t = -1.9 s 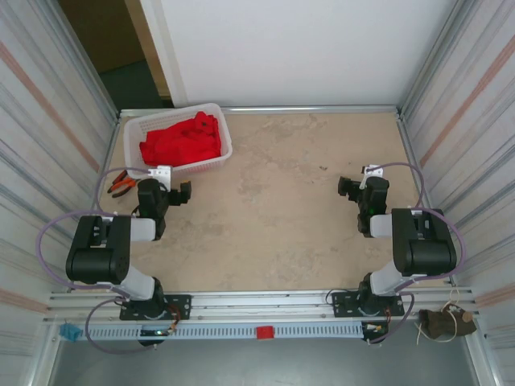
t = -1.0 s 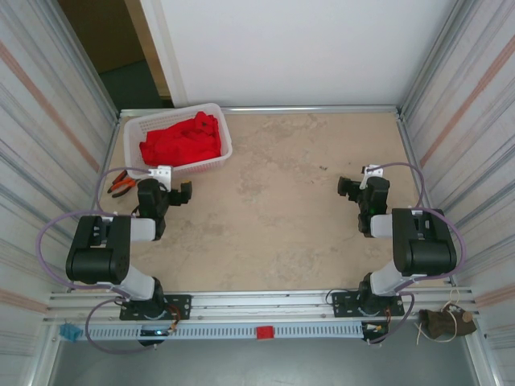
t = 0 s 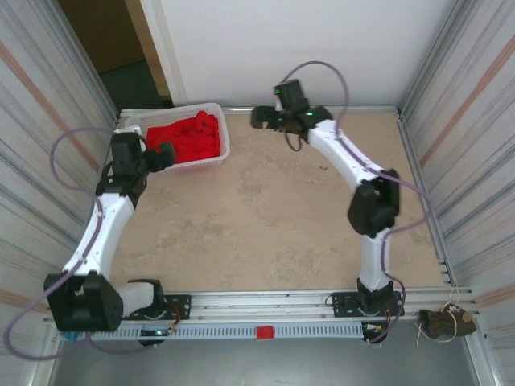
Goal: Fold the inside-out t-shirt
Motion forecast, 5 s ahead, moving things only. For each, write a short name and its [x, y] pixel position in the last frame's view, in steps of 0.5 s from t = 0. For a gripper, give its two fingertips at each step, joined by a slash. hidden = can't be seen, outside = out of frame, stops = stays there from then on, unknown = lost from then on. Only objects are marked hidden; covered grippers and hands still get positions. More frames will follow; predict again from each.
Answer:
white plastic basket: [176, 139] [176, 139] [187, 138] [242, 145] [284, 157] [294, 159] [312, 155] [352, 152] [387, 150] stops
red t-shirt: [183, 141] [183, 141] [193, 140] [245, 147] [284, 161] [294, 163] [310, 158] [350, 155] [386, 153] stops
robot's left gripper: [136, 156]/[166, 148] [110, 140]/[135, 127] [134, 133]/[156, 122] [203, 119]/[225, 114] [244, 112]/[267, 111] [179, 126]/[203, 118] [159, 140]/[181, 129] [166, 141]/[187, 129] [181, 146]/[203, 136] [181, 150]/[203, 140] [183, 154]/[204, 144]
robot's right gripper: [257, 118]/[283, 121] [227, 140]/[252, 139] [229, 139]/[252, 142] [289, 160]/[310, 167] [325, 169]/[348, 182] [227, 180]/[254, 175] [249, 156]/[273, 151] [326, 127]/[353, 133] [303, 173]/[325, 179] [304, 146]/[328, 151] [323, 159]/[349, 157]

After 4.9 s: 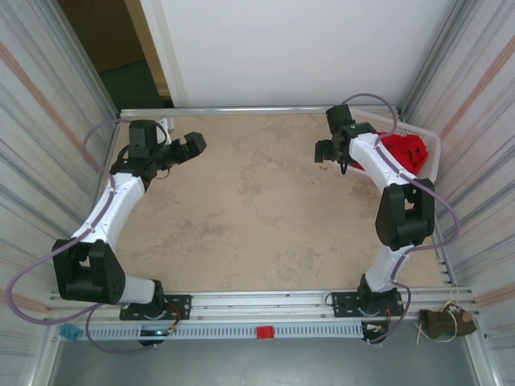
white plastic basket: [387, 150] [385, 150] [383, 149] [370, 139] [366, 138] [367, 145] [369, 148] [371, 147] [379, 144] [391, 138] [393, 137]
red t-shirt: [386, 153] [385, 152] [383, 152] [371, 143] [367, 143] [367, 148] [370, 150] [373, 150] [380, 148] [391, 145] [392, 145]
robot's left gripper: [183, 152]/[204, 142] [183, 153]/[204, 144] [183, 152]/[204, 142] [183, 152]/[203, 141] [203, 146]/[225, 137] [247, 146]/[268, 140] [251, 152]/[273, 147] [213, 139]/[236, 131] [210, 147]/[234, 139] stops
robot's right gripper: [323, 157]/[349, 158] [331, 173]/[344, 170] [326, 151]/[330, 151] [314, 129]/[318, 131] [332, 113]/[345, 123] [372, 164]/[383, 173] [338, 156]/[351, 164] [297, 174]/[311, 175] [323, 136]/[337, 138] [337, 129]/[349, 135] [349, 108]/[367, 120]

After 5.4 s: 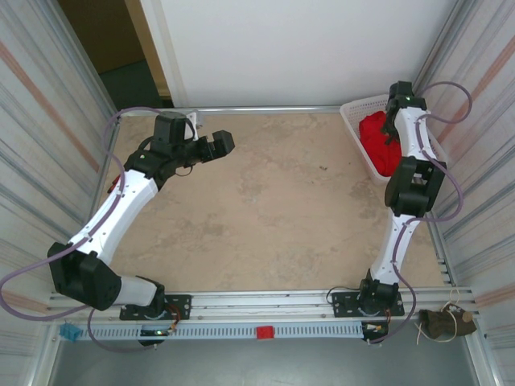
red t-shirt: [391, 145] [391, 145] [387, 134] [301, 95] [269, 124] [256, 172] [253, 180] [229, 173] [211, 169] [220, 164] [240, 158]
robot's left gripper: [208, 150]/[232, 143] [208, 150]/[232, 143] [209, 151]/[232, 144] [196, 149]/[220, 141] [185, 167]/[208, 157] [191, 195]/[214, 187] [219, 194]/[234, 189] [221, 137]/[221, 136] [215, 124]/[215, 124] [208, 123]/[208, 123] [186, 107]/[186, 107]
robot's right gripper: [394, 135]/[417, 149] [389, 156]/[402, 164] [388, 123]/[388, 124] [326, 35]/[326, 35] [276, 134]/[290, 140] [260, 197]/[280, 196] [266, 208]/[281, 207] [297, 158]/[298, 158] [243, 213]/[264, 207] [265, 191]/[265, 191] [316, 115]/[316, 115]

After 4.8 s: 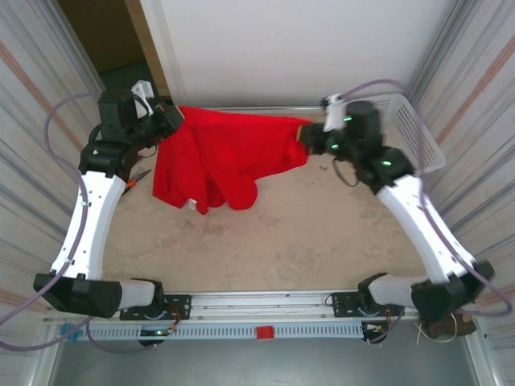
red t-shirt: [222, 153] [266, 167] [303, 179] [310, 183] [301, 181] [254, 174] [244, 171] [242, 169] [240, 167] [256, 138] [253, 150]
robot's left gripper: [182, 114]/[182, 114] [177, 110]/[190, 103] [193, 183]/[211, 175] [234, 201]/[253, 199] [250, 198]/[250, 198] [199, 173]/[199, 173] [193, 188]/[193, 188] [187, 183]/[187, 183] [170, 161]/[170, 161] [150, 97]/[150, 97] [149, 65]/[149, 65]
robot's right gripper: [299, 131]/[299, 131] [318, 119]/[318, 119] [330, 122]/[331, 122] [333, 126]/[333, 126] [334, 119]/[334, 119] [294, 101]/[310, 105] [251, 218]/[268, 214] [230, 221]/[245, 217] [261, 181]/[261, 181] [361, 82]/[361, 82] [351, 63]/[351, 63]

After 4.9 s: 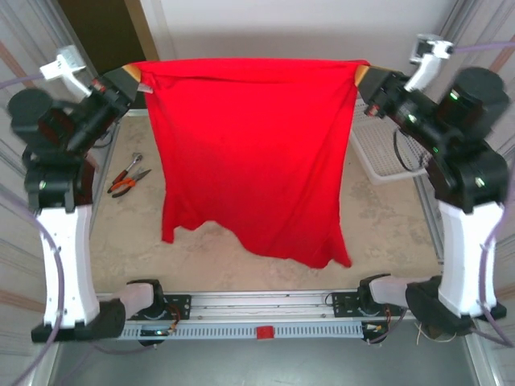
red t-shirt: [253, 154] [253, 132] [261, 146] [268, 159] [274, 171] stops
robot's left gripper: [138, 69]/[138, 69] [170, 41]/[170, 41] [174, 98]/[174, 98] [193, 223]/[193, 223] [176, 229]/[189, 219] [224, 213]/[243, 214] [271, 213]/[282, 221] [268, 218]/[278, 226] [273, 218]/[284, 226] [278, 225]/[278, 225] [274, 210]/[274, 210]
robot's right gripper: [362, 68]/[362, 68] [331, 40]/[331, 40] [338, 108]/[338, 108] [328, 224]/[328, 224] [338, 232]/[351, 241] [329, 217]/[344, 227] [342, 207]/[355, 221] [336, 207]/[349, 221] [327, 210]/[340, 223] [326, 209]/[339, 222] [297, 226]/[303, 229]

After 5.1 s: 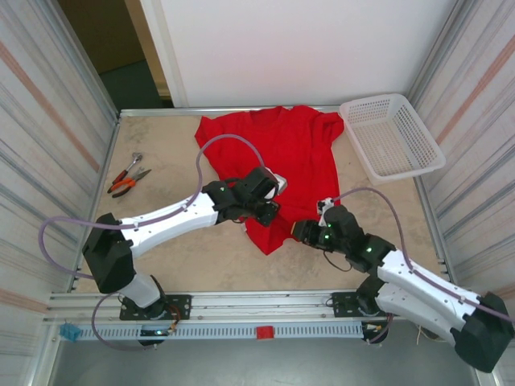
red t-shirt: [276, 170] [280, 169] [281, 169] [282, 169] [282, 169] [282, 169] [282, 176] [282, 176] [287, 182] [289, 184] [277, 186]
robot's left gripper: [273, 211]/[273, 211] [276, 204]/[276, 204] [280, 198]/[280, 198] [274, 199]/[274, 199] [281, 197]/[281, 197] [280, 196]/[280, 196] [278, 198]/[278, 198] [288, 193]/[288, 193] [280, 194]/[280, 194] [294, 195]/[294, 195] [306, 171]/[306, 171]
robot's right gripper: [292, 228]/[296, 229] [280, 234]/[280, 234] [274, 236]/[274, 236] [290, 218]/[290, 218] [268, 235]/[268, 235] [273, 228]/[273, 228] [277, 221]/[277, 221] [269, 225]/[269, 225] [280, 210]/[280, 210] [273, 194]/[273, 194] [269, 185]/[269, 185]

